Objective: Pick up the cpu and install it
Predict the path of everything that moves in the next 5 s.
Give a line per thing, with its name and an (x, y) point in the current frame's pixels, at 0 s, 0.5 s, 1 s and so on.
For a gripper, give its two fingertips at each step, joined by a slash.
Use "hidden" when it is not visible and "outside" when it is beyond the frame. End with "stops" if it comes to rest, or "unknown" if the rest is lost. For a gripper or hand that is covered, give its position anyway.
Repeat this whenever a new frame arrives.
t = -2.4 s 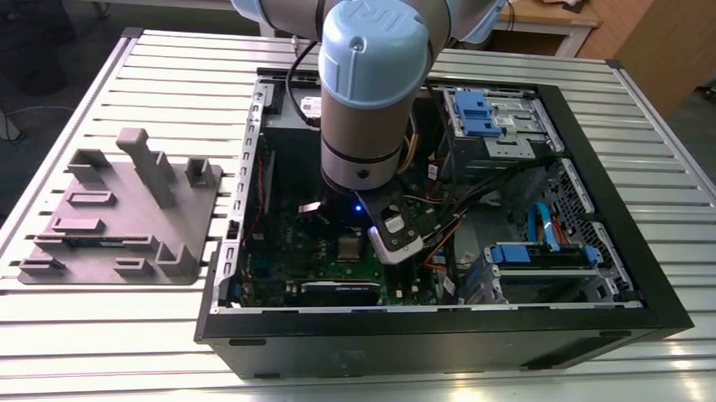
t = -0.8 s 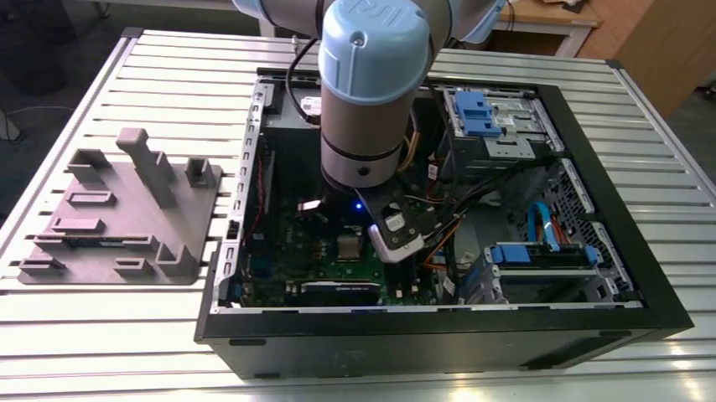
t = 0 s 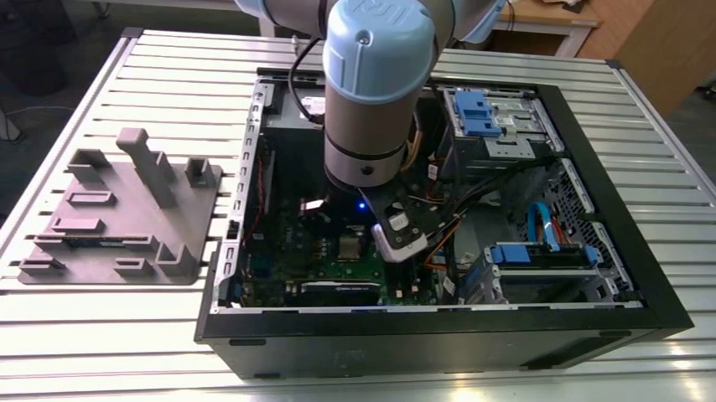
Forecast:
gripper: (370, 257)/(344, 257) (370, 255)/(344, 256) (371, 254)/(344, 255) (370, 255)/(344, 255) (360, 255)/(354, 255) (357, 255)/(357, 255) stops

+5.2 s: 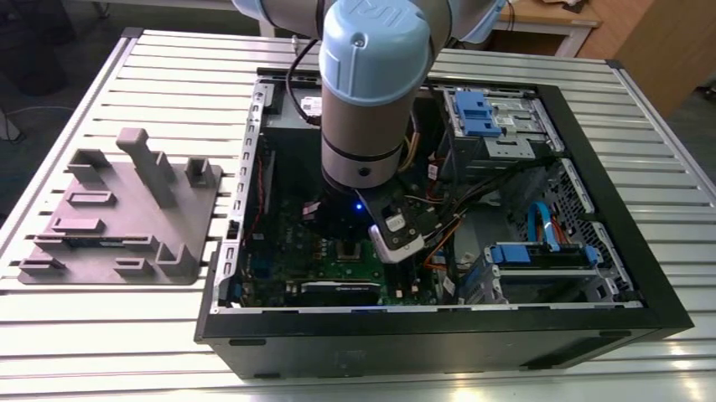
gripper: (355, 259)/(354, 259) (355, 258)/(355, 258) (355, 255)/(355, 255) (355, 252)/(355, 252) (356, 249)/(356, 249) (356, 248)/(356, 248) (356, 248)/(356, 248) (356, 246)/(355, 246) (355, 243)/(355, 243) (356, 239)/(356, 239) (359, 237)/(359, 237)

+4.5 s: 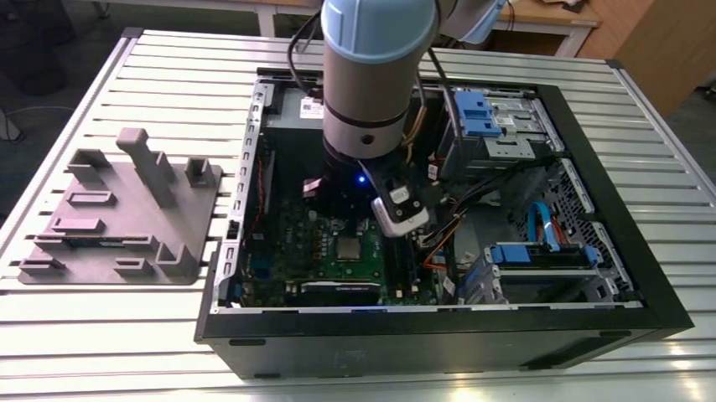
gripper: (356, 239)/(356, 239) (359, 237)/(359, 237) (364, 236)/(364, 236) (370, 235)/(370, 235) (374, 232)/(374, 232) (378, 227)/(377, 227) (383, 223)/(382, 223) (384, 220)/(384, 220) stops

